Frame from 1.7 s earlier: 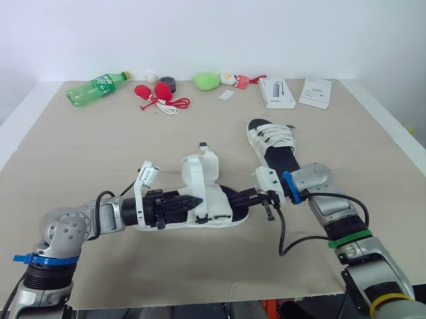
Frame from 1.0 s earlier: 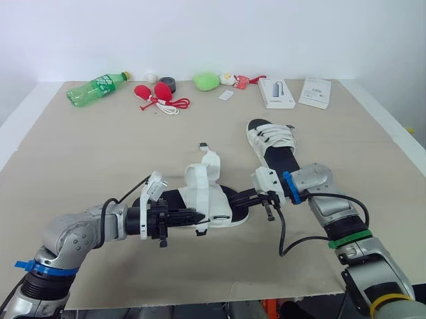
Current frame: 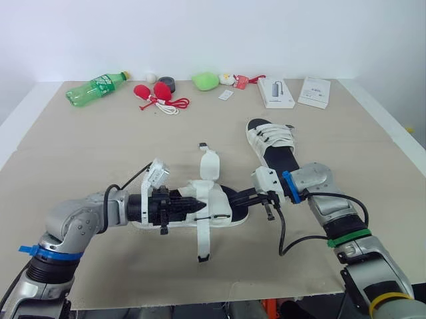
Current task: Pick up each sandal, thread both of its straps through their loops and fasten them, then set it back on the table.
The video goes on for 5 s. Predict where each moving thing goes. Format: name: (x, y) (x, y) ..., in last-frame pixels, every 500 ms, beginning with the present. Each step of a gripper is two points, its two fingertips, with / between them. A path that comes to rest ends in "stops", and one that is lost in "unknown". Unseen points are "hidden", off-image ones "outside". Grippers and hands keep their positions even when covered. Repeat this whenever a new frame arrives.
left gripper: (207, 205)/(206, 205) (202, 221)/(197, 203) (189, 270)/(185, 240) (193, 256)/(191, 238) (198, 241)/(196, 235) (203, 239)/(202, 239) (202, 241)/(199, 229) (186, 218)/(186, 223) (188, 210)/(185, 237) (211, 235)/(203, 252) (210, 230)/(208, 232)

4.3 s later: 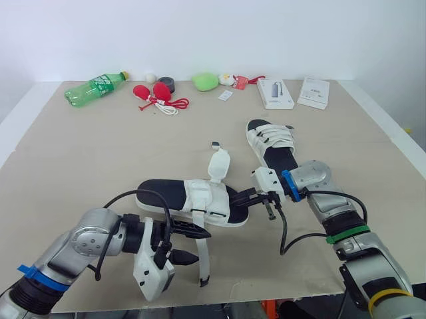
left gripper: (212, 236)/(200, 259) (211, 234)/(207, 240) (209, 218)/(207, 217) (202, 186)/(200, 185) (206, 176)/(205, 175) (205, 179)/(203, 177) (200, 167)/(190, 155) (199, 160)/(188, 147) (205, 170)/(203, 170) (203, 181)/(201, 180) (200, 176)/(197, 174)

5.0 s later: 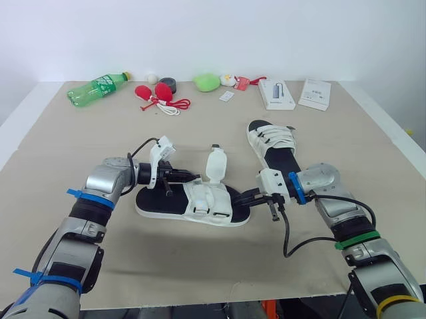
left gripper: (200, 177)/(198, 175) (195, 161)/(193, 160) (209, 172)/(199, 163) (225, 168)/(220, 165) (236, 152)/(231, 152) (238, 142)/(235, 143) (232, 148)/(230, 149) (222, 159)/(222, 162) (217, 186)/(215, 190) (203, 161)/(196, 183) (202, 176)/(201, 197)

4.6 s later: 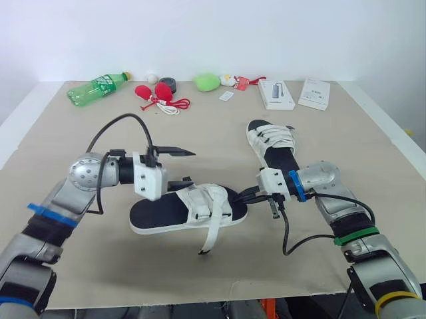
left gripper: (196, 154)/(194, 183) (204, 185)/(203, 202) (213, 215)/(212, 221) (218, 208)/(217, 208) (224, 182)/(222, 183) (234, 186)/(232, 187) (235, 187)/(233, 188) (232, 183)/(230, 184) (234, 190)/(232, 190) (230, 193)/(228, 194) (226, 194)/(224, 195)

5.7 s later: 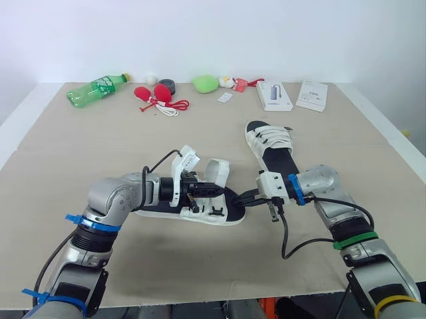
left gripper: (225, 191)/(223, 190) (226, 195)/(225, 194) (229, 204)/(227, 203) (228, 208)/(226, 206) (227, 205)/(225, 204) (225, 205)/(222, 200) (220, 223)/(214, 202) (208, 252)/(204, 230) (221, 241)/(209, 218) (224, 235)/(217, 223) (227, 230)/(226, 229)

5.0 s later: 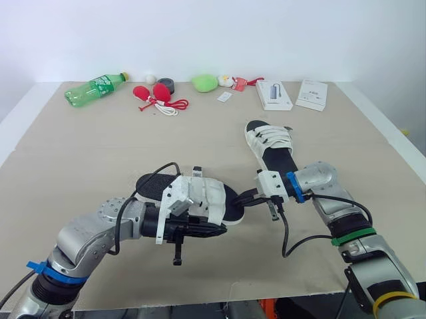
left gripper: (227, 230)/(226, 229) (226, 239)/(222, 212) (210, 226)/(205, 216) (218, 209)/(202, 241) (227, 232)/(209, 250) (221, 239)/(218, 242) (227, 186)/(225, 185) (226, 175)/(224, 173) (222, 179)/(220, 177) (227, 157)/(220, 143) (226, 166)/(222, 158)

